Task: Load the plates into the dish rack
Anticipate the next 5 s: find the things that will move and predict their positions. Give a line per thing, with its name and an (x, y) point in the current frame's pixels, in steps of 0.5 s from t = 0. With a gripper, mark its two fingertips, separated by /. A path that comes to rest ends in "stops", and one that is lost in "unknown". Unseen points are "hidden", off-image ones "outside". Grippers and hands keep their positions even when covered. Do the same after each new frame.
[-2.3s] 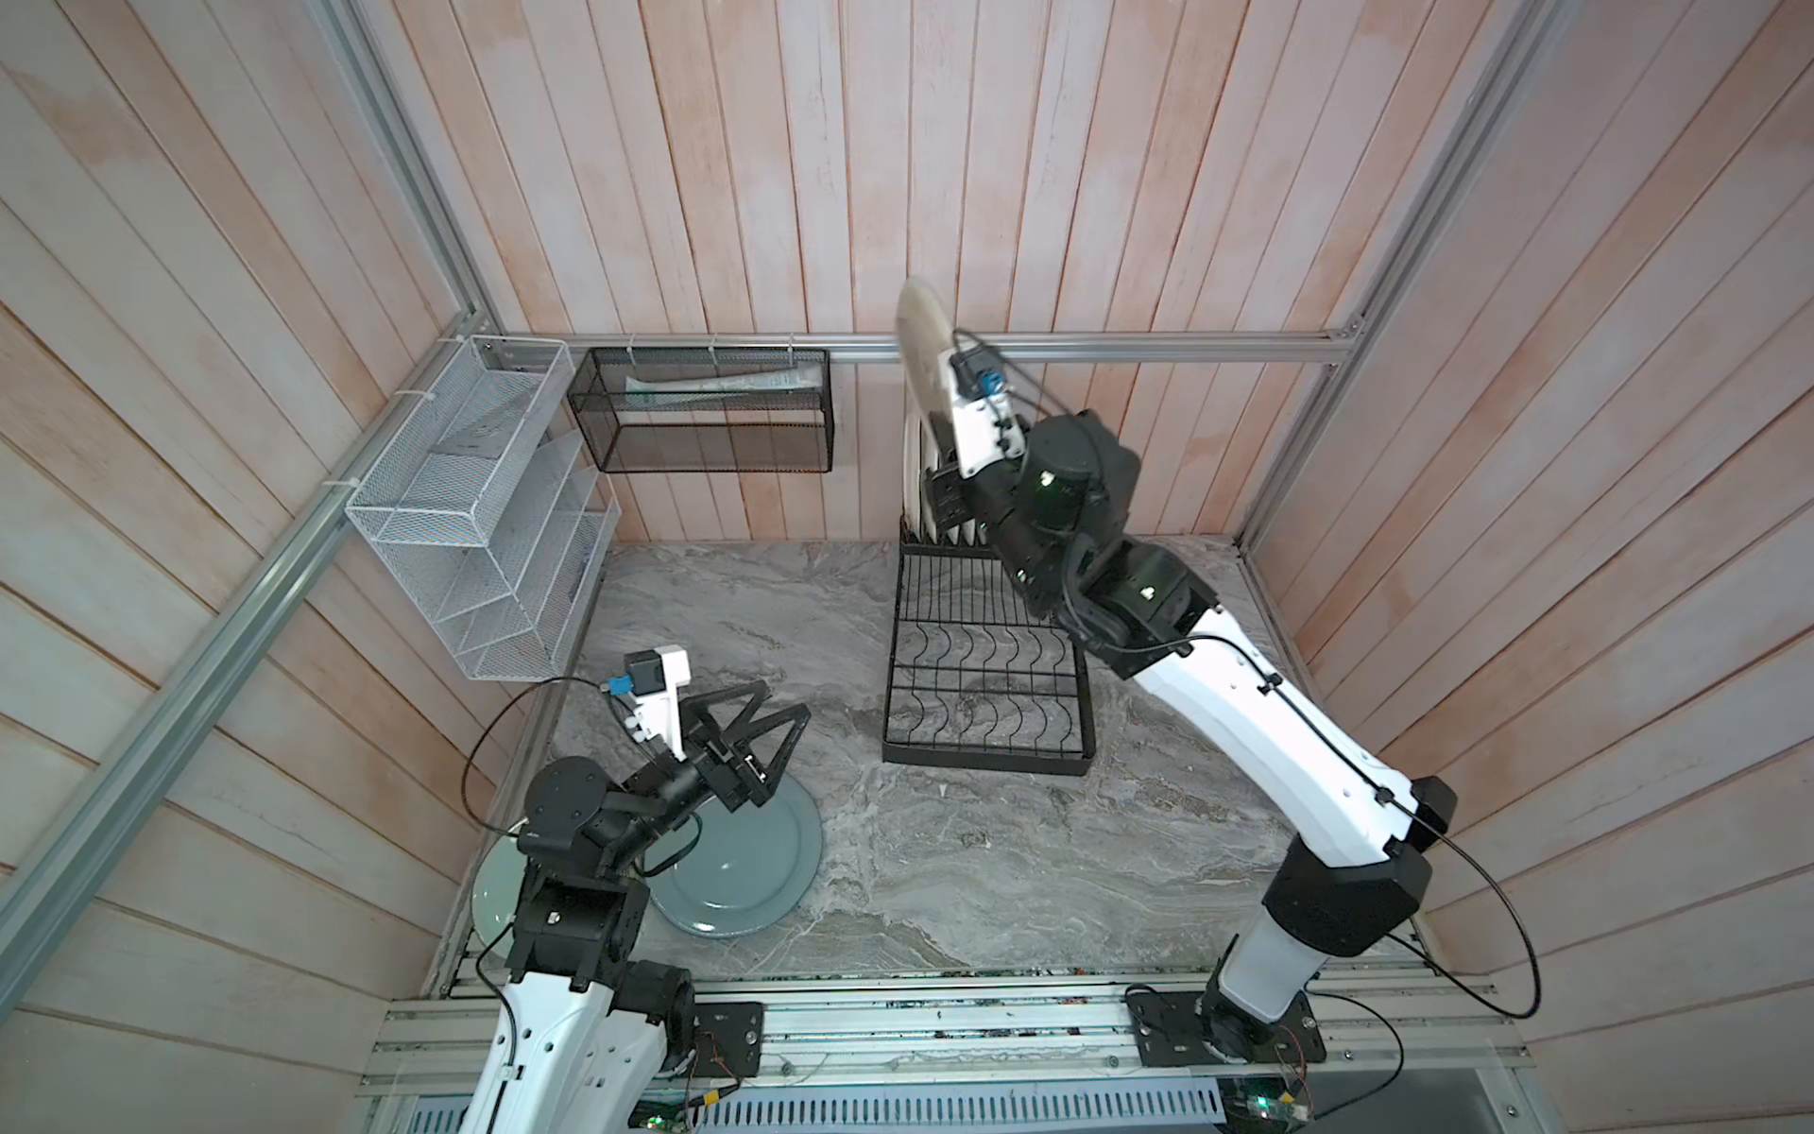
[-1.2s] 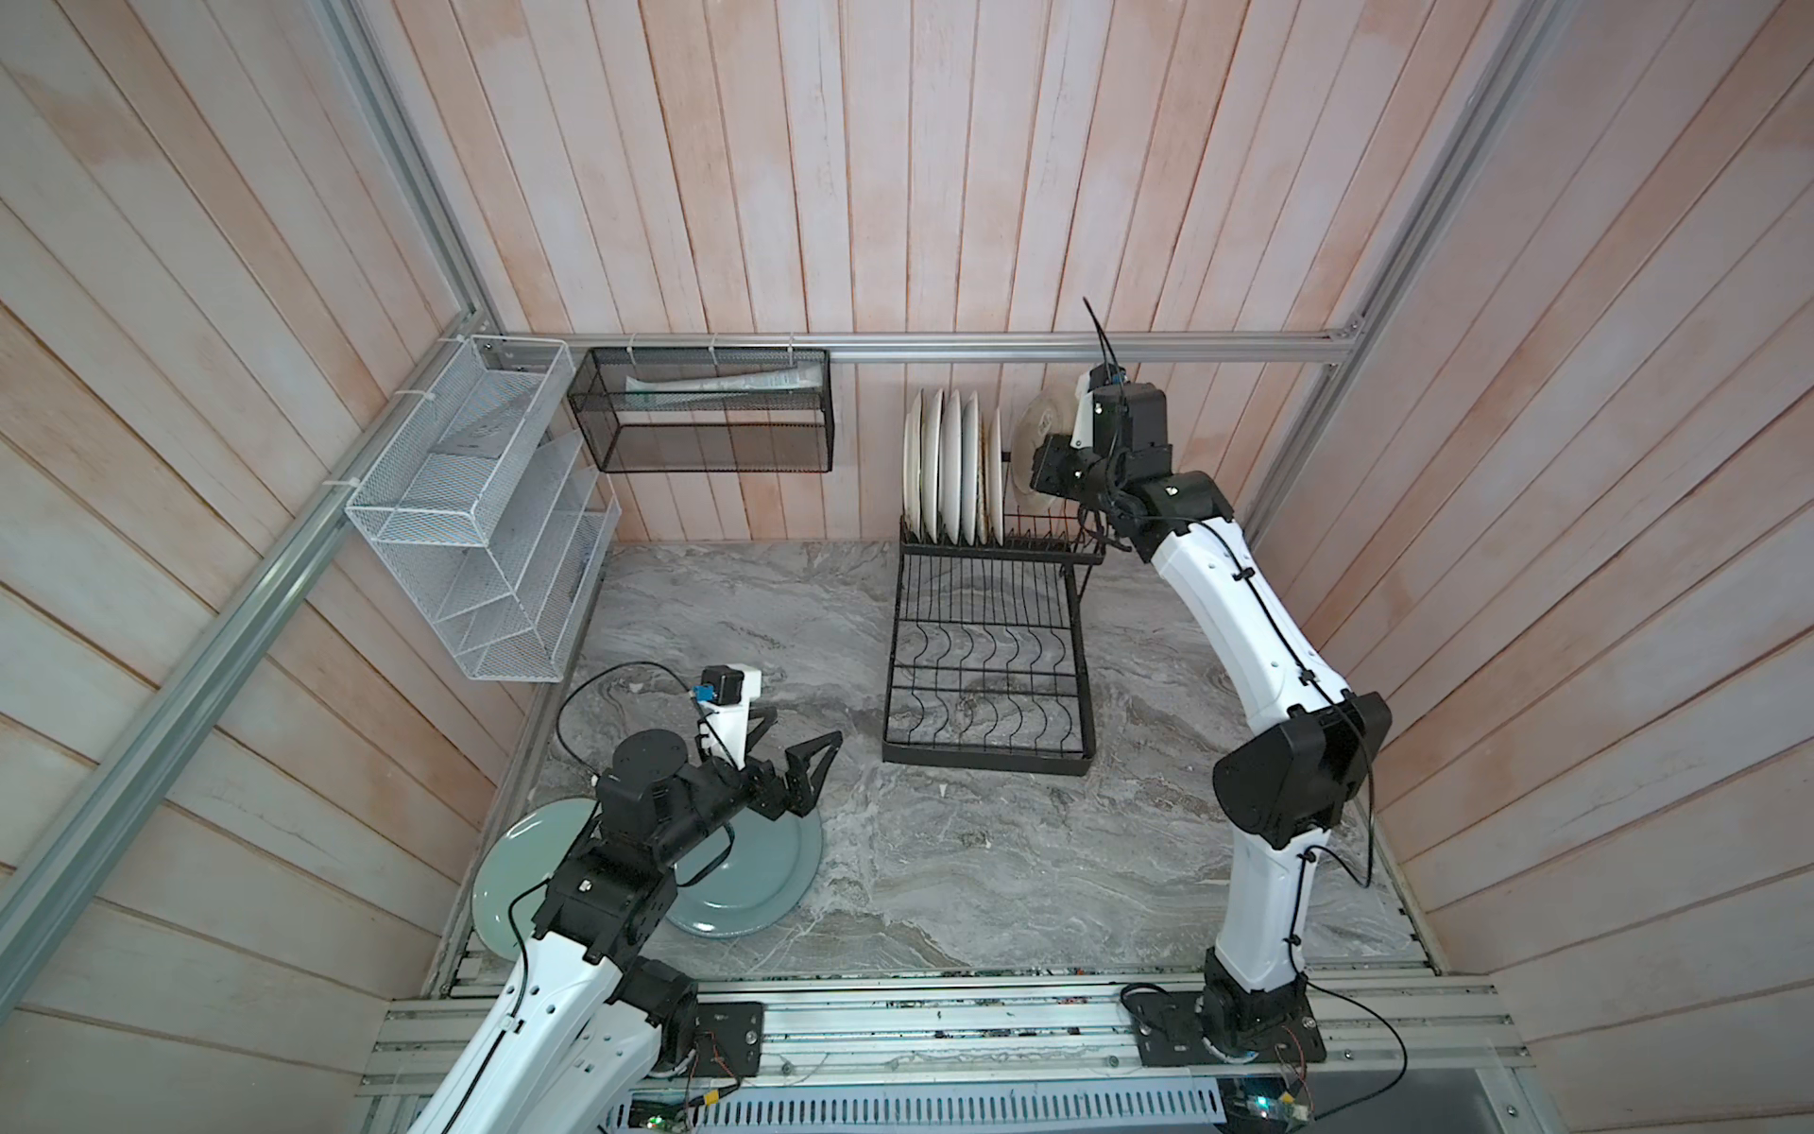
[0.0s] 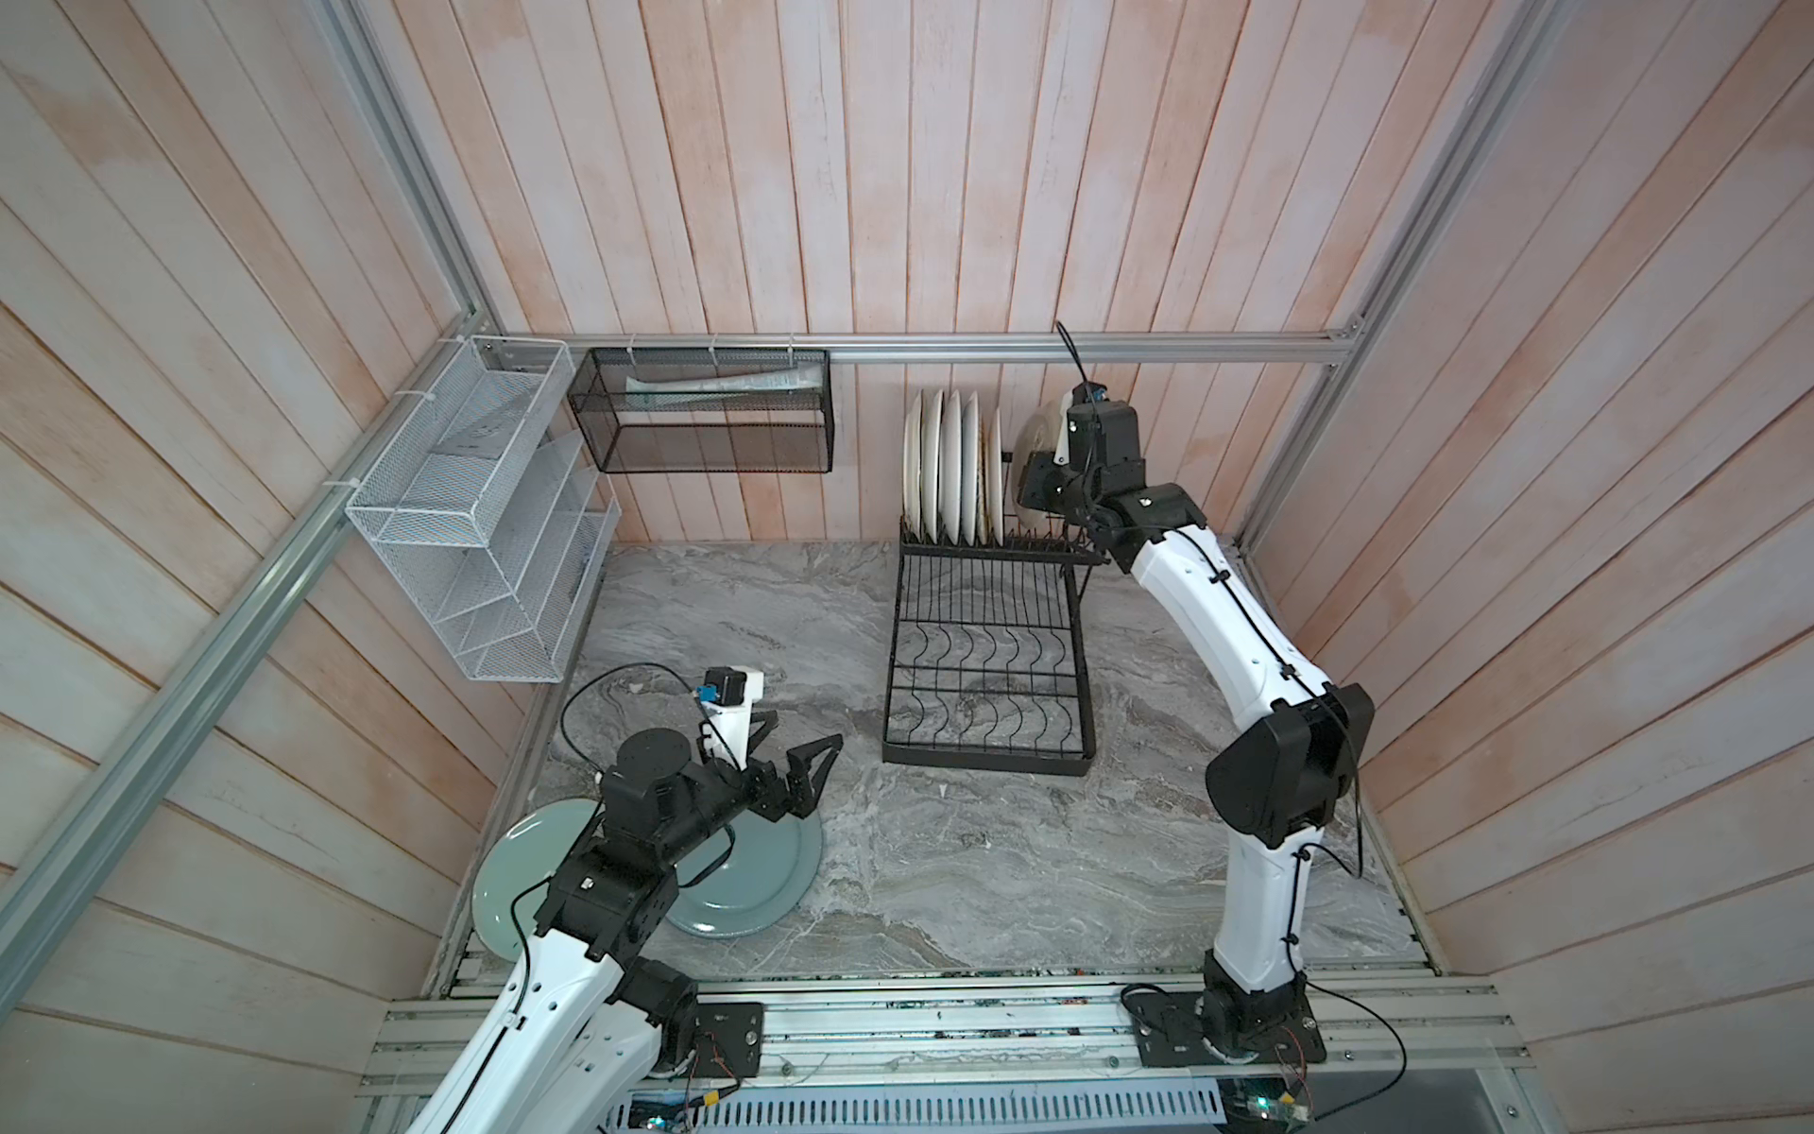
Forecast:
robot's left gripper: (780, 716)/(840, 741) (780, 717)/(840, 741) (780, 718)/(840, 742) (780, 718)/(840, 742) (780, 718)/(840, 742) (780, 719)/(840, 743) (777, 721)/(838, 742) (744, 768)/(802, 749) (750, 850)/(804, 807) (763, 838)/(815, 797) (780, 812)/(828, 772)
robot's right gripper: (1028, 468)/(1037, 470) (1023, 470)/(1032, 471) (1018, 473)/(1028, 475) (1014, 487)/(1024, 488) (1012, 495)/(1021, 495) (1005, 492)/(1031, 492) (1004, 476)/(1044, 477) (1040, 502)/(1113, 507) (1008, 658)/(1072, 649) (999, 711)/(1059, 694) (991, 733)/(1046, 708)

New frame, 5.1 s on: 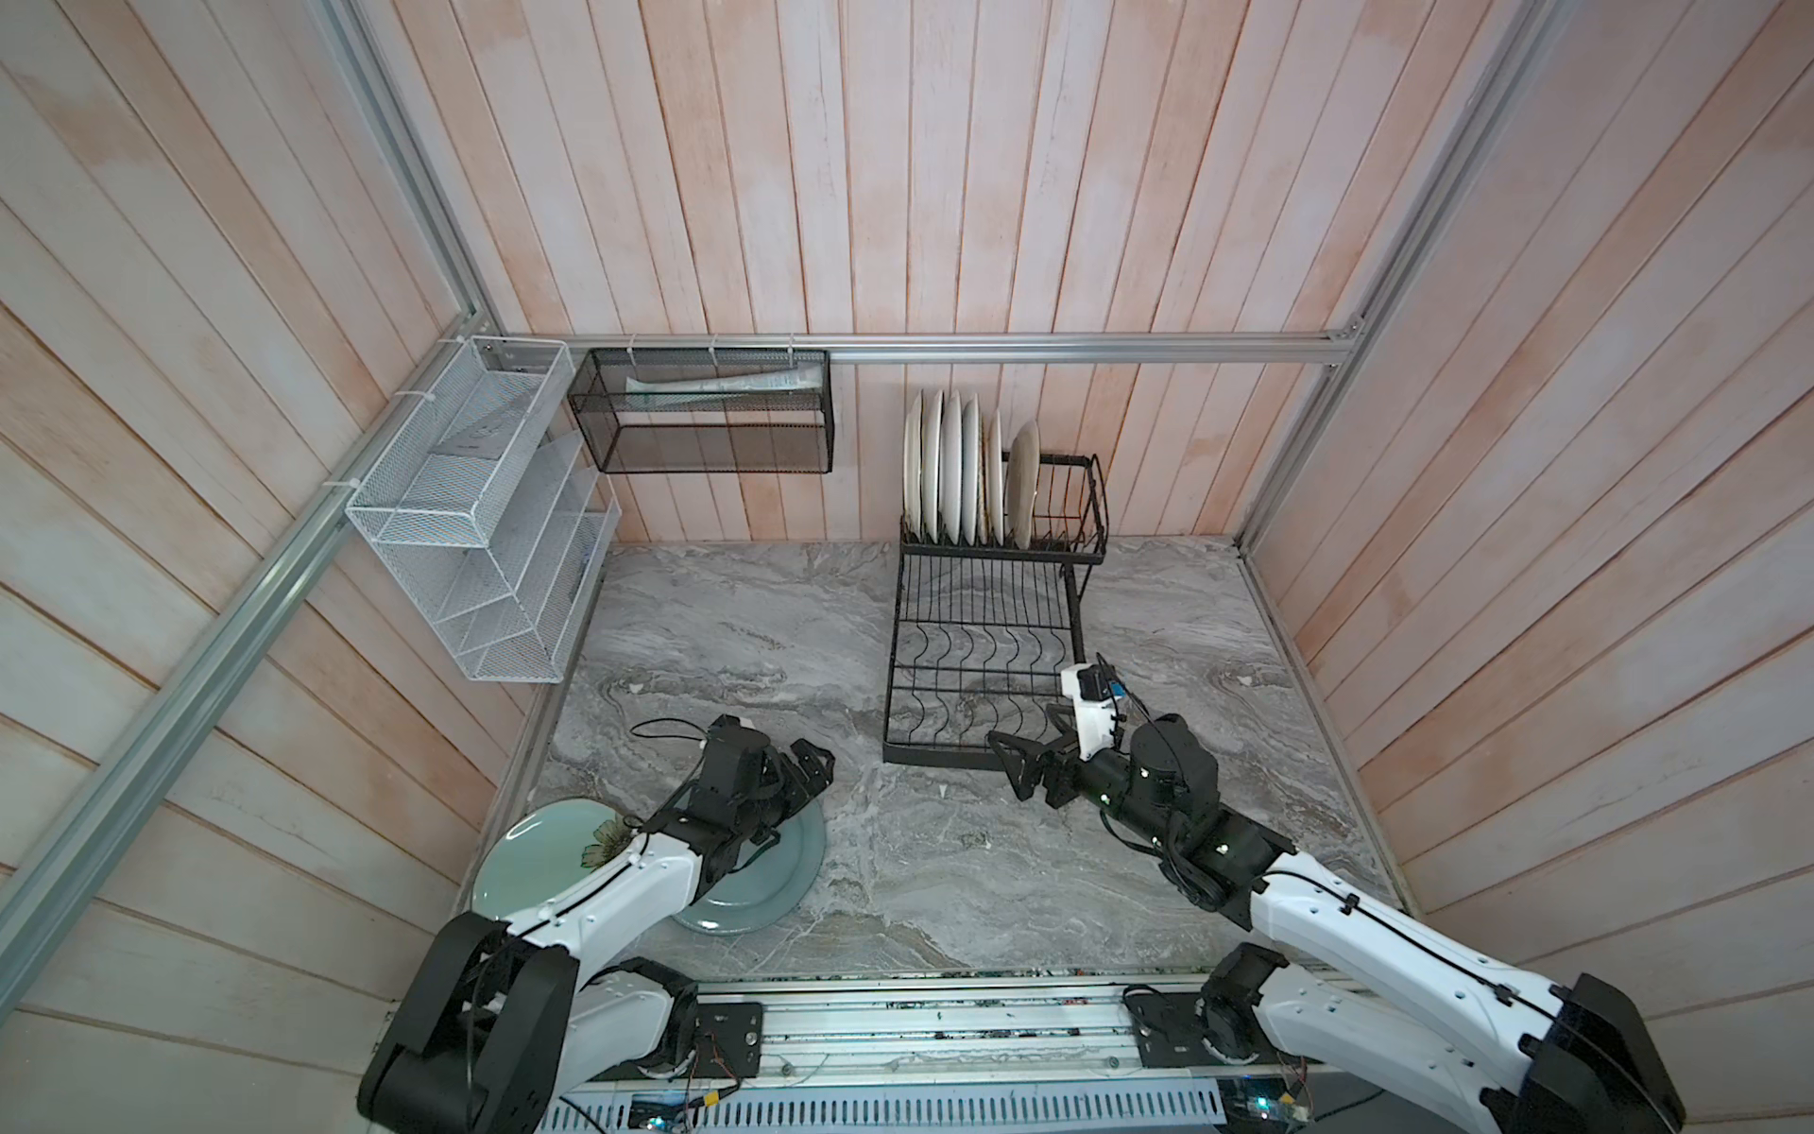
large grey-blue plate: (737, 845) (779, 800) (787, 788) (785, 785) (786, 784) (793, 779) (799, 774) (794, 769) (773, 739) (759, 676) (817, 663)
robot's left gripper: (786, 800)/(832, 760) (822, 741)/(864, 702) (724, 722)/(767, 681) (691, 822)/(720, 780) (722, 826)/(739, 800) (737, 822)/(746, 806) (752, 816)/(760, 801) (761, 804)/(763, 801) (727, 777)/(729, 774) (716, 703)/(718, 699) (781, 688)/(784, 685)
robot's right gripper: (990, 734)/(1045, 710) (988, 748)/(1042, 723) (986, 749)/(1039, 724) (975, 760)/(1025, 734) (974, 761)/(1024, 734) (975, 759)/(1024, 734) (975, 758)/(1024, 732) (975, 758)/(1024, 732) (984, 751)/(1033, 721) (951, 780)/(998, 715) (867, 800)/(893, 723)

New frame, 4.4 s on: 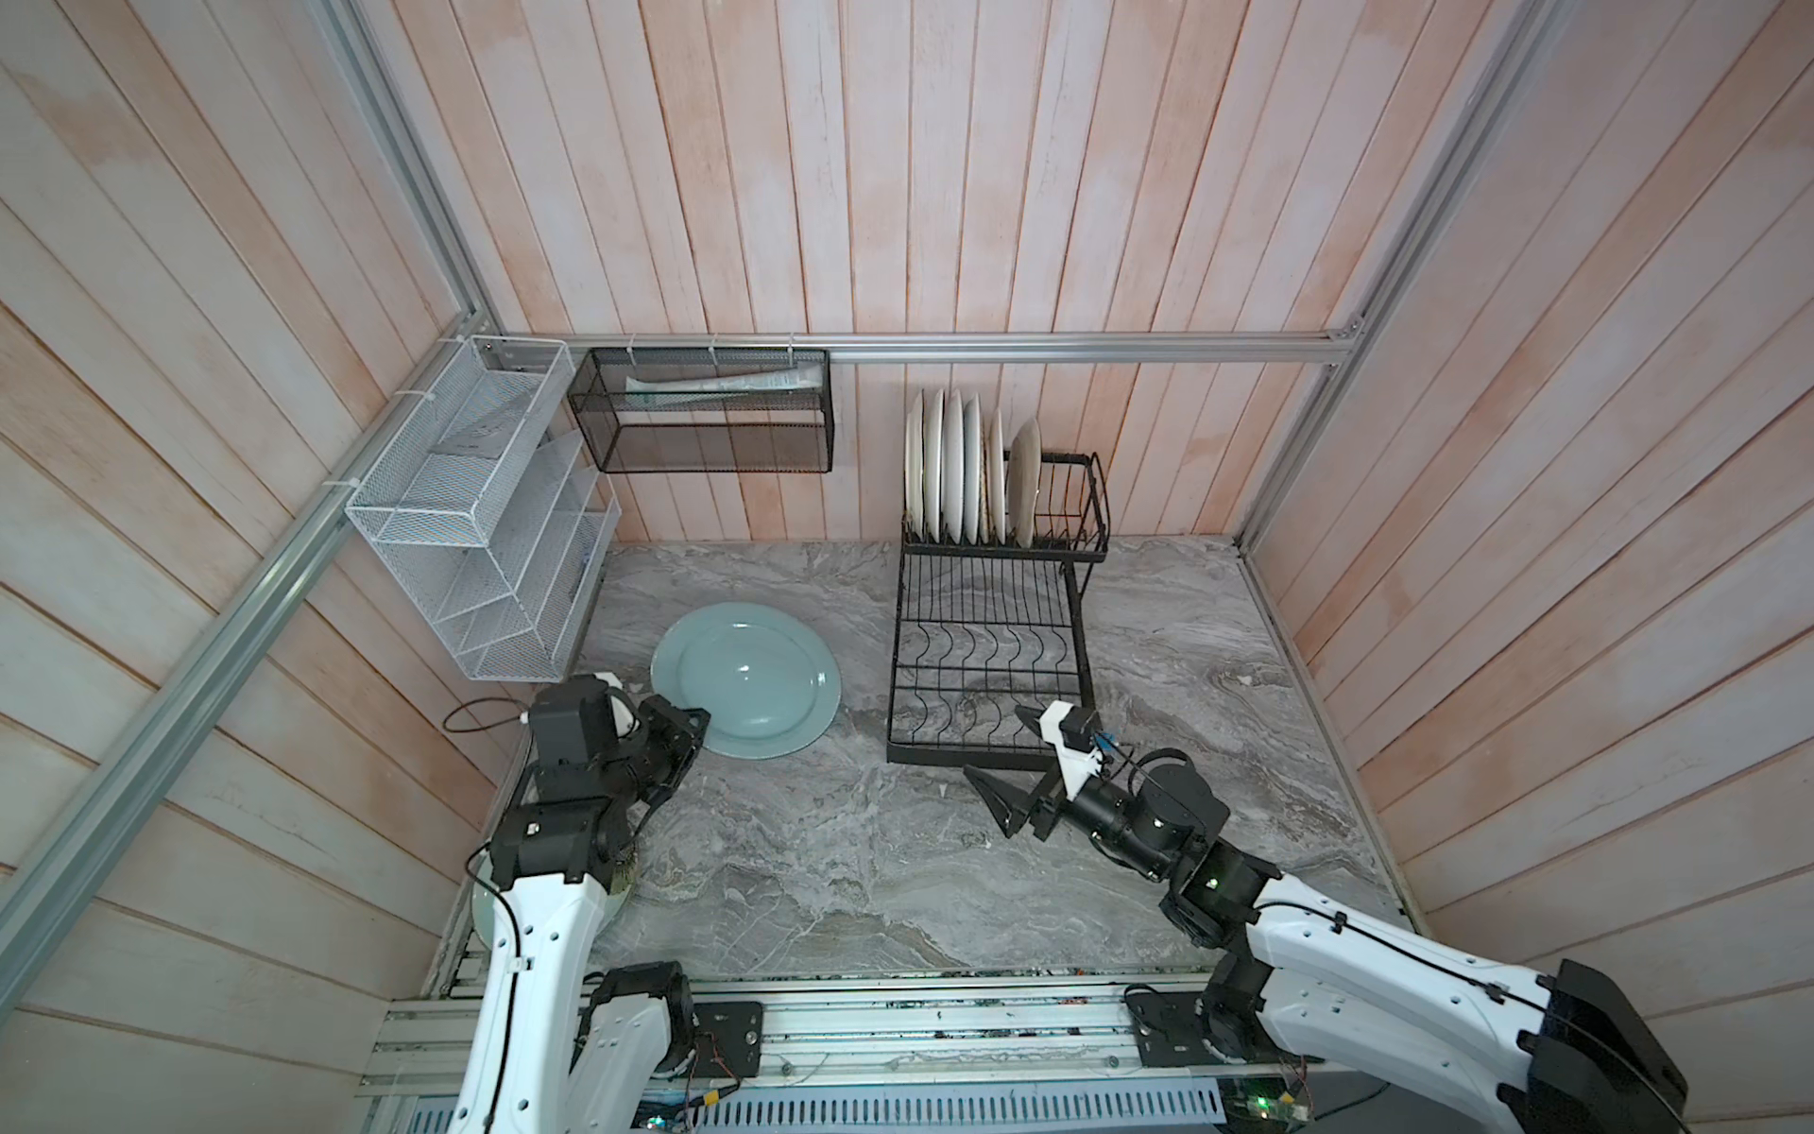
large grey-blue plate: (745, 680) (813, 661) (830, 675) (828, 669) (833, 674) (843, 675) (895, 599) (983, 529) (1071, 459) stops
robot's left gripper: (706, 720)/(707, 717) (771, 684)/(775, 681) (793, 693)/(796, 690) (788, 690)/(792, 686) (779, 691)/(800, 669) (728, 649)/(784, 604) (701, 677)/(768, 697) (751, 735)/(813, 765) stops
robot's right gripper: (967, 767)/(1016, 711) (879, 806)/(910, 725) (833, 756)/(847, 706) (828, 720)/(831, 713) (832, 720)/(834, 714) (844, 732)/(847, 725) (880, 553)/(886, 547) (1112, 382)/(1120, 381) (1093, 423)/(1100, 424) (1073, 426)/(1078, 427) (1072, 430)/(1077, 432)

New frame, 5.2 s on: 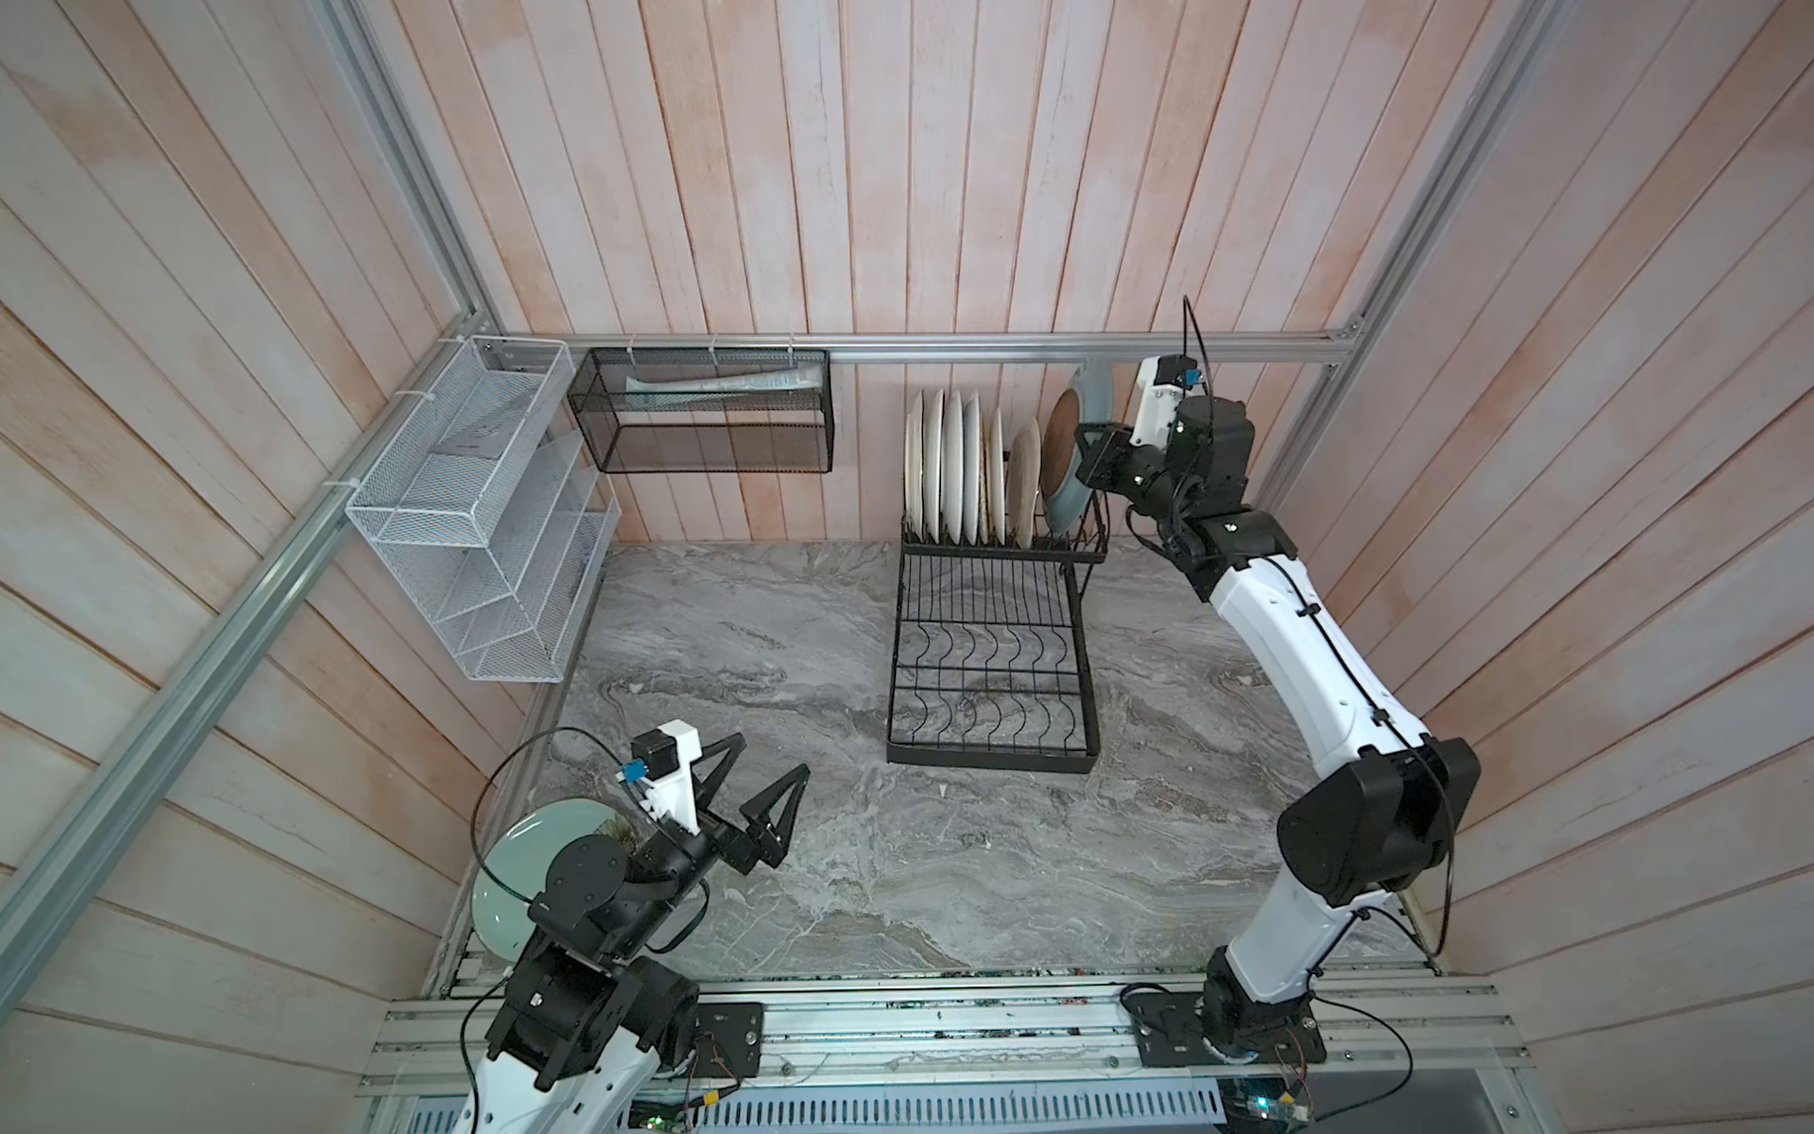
robot's left gripper: (745, 738)/(807, 768) (746, 738)/(808, 768) (746, 738)/(808, 769) (746, 739)/(808, 768) (746, 739)/(808, 768) (745, 738)/(806, 767) (743, 740)/(805, 764) (702, 750)/(766, 742) (623, 823)/(676, 758) (579, 861)/(610, 787) (600, 862)/(628, 790)
robot's right gripper: (1075, 427)/(1080, 429) (1073, 422)/(1078, 424) (1072, 427)/(1077, 428) (1063, 443)/(1068, 444) (1046, 453)/(1052, 454) (1041, 434)/(1059, 435) (1041, 421)/(1073, 422) (1044, 413)/(1114, 415) (974, 656)/(1032, 632) (928, 778)/(981, 739) (933, 787)/(984, 750)

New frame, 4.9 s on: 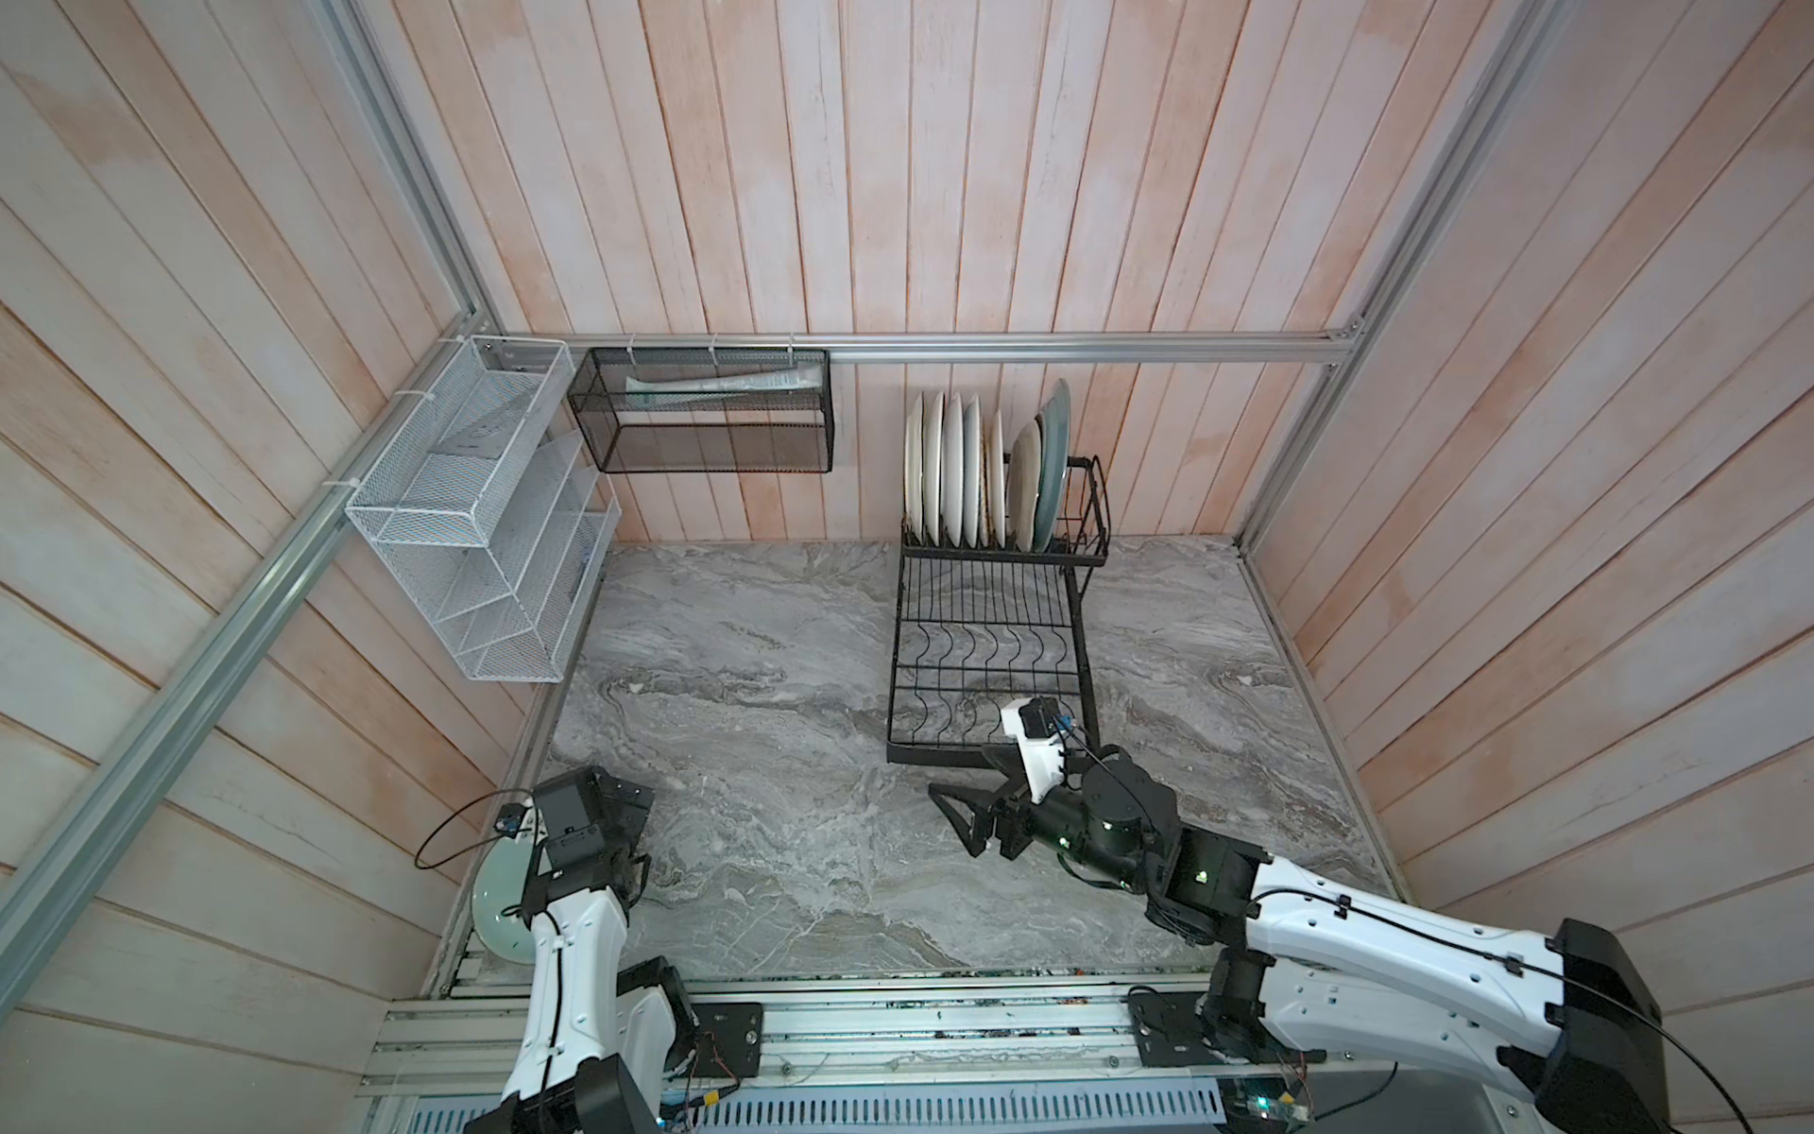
mint green flower plate: (553, 879) (553, 879) (567, 870) (638, 822) (719, 776) (751, 757) (751, 757) (751, 757) (753, 755) (760, 745) (765, 726)
robot's left gripper: (598, 864)/(626, 792) (609, 851)/(635, 781) (626, 825)/(651, 760) (689, 791)/(717, 734) (794, 753)/(827, 704) (745, 718)/(788, 677) (665, 819)/(688, 771) (698, 822)/(713, 787) (708, 807)/(719, 781) (720, 782)/(721, 780) (714, 763)/(715, 760)

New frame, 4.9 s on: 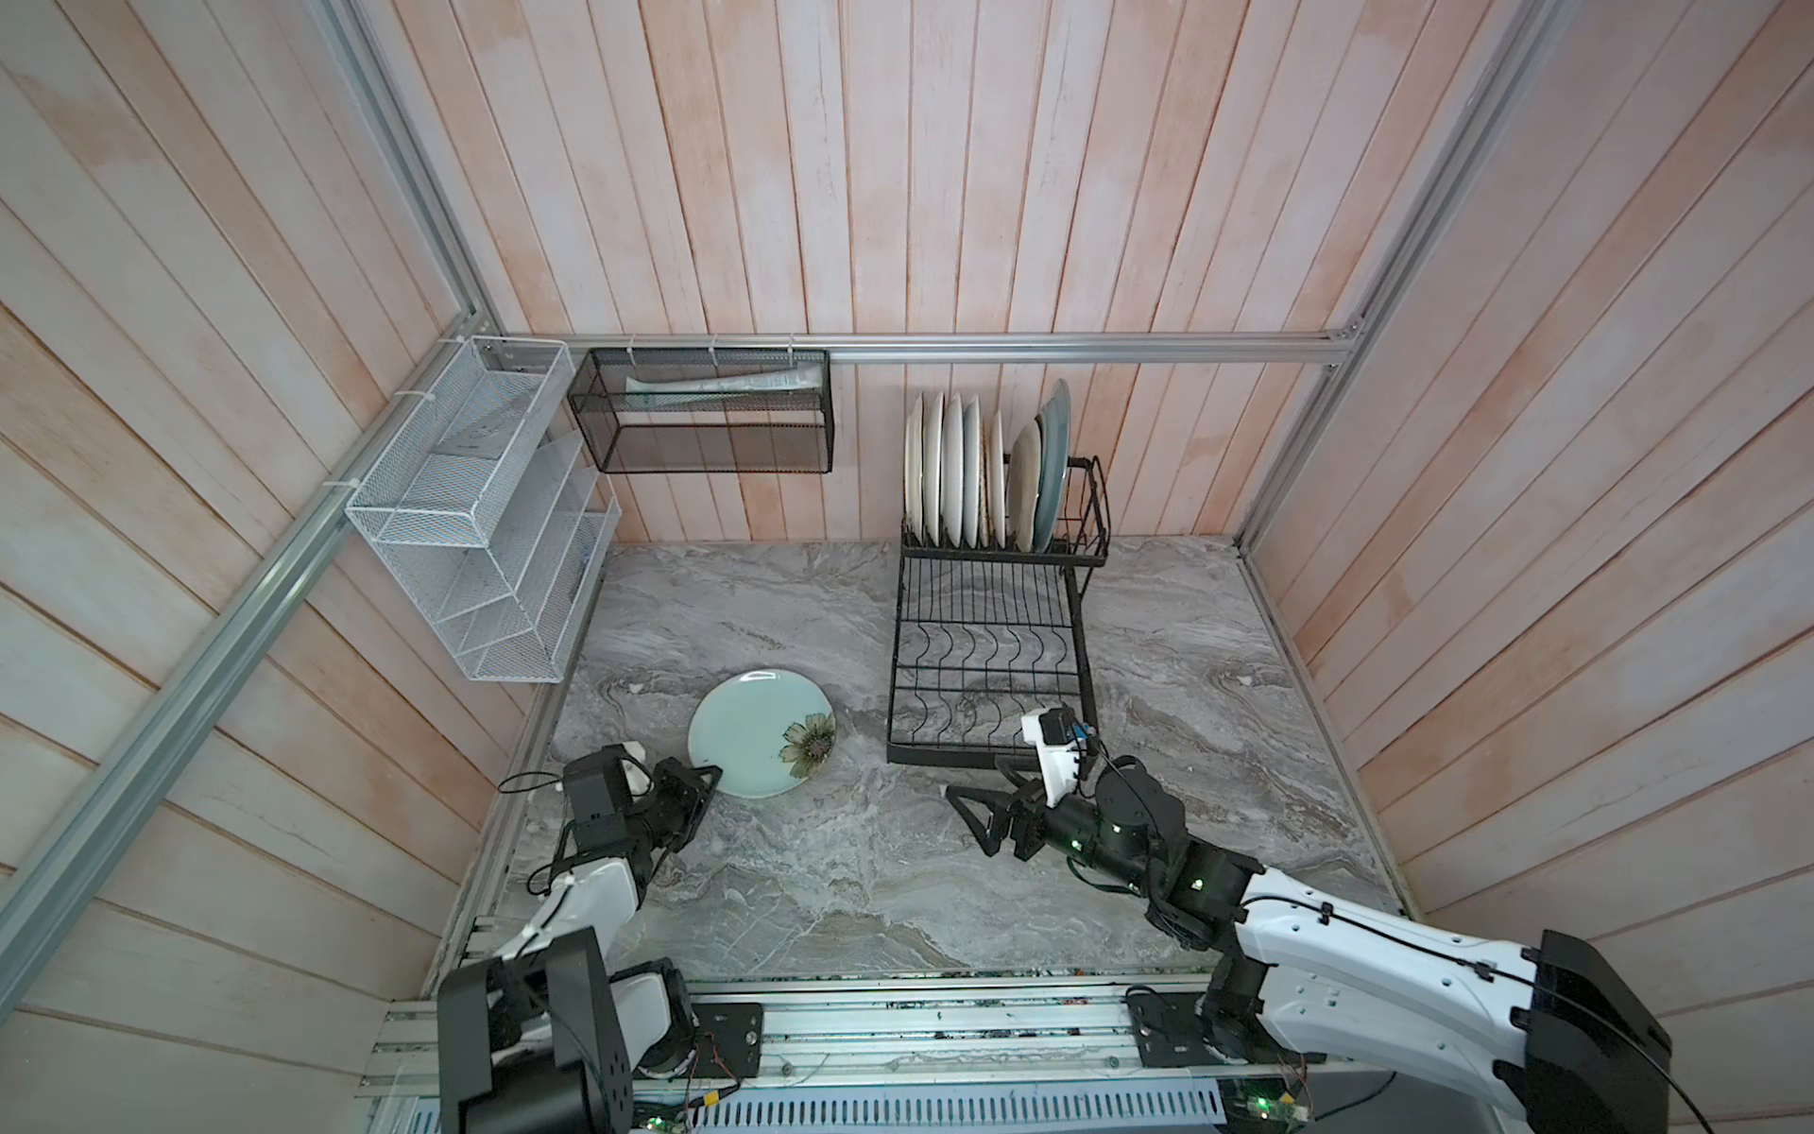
mint green flower plate: (762, 731) (773, 707) (794, 697) (830, 709) (833, 706) (831, 711) (842, 709) (890, 683) (952, 564) (1092, 479) (1176, 428)
robot's left gripper: (719, 774)/(720, 771) (712, 734)/(712, 731) (737, 727)/(739, 725) (775, 732)/(777, 729) (779, 728)/(782, 726) (780, 732)/(782, 730) (783, 721)/(808, 693) (800, 666)/(834, 648) (842, 672)/(877, 692) (880, 708)/(931, 774) (788, 720)/(852, 790)
robot's right gripper: (949, 789)/(996, 760) (940, 785)/(990, 737) (900, 819)/(937, 739) (854, 819)/(869, 751) (842, 795)/(850, 748) (842, 758)/(845, 743) (849, 748)/(851, 739) (893, 731)/(897, 721) (951, 619)/(960, 611) (1105, 474)/(1117, 472) (1134, 440)/(1144, 441)

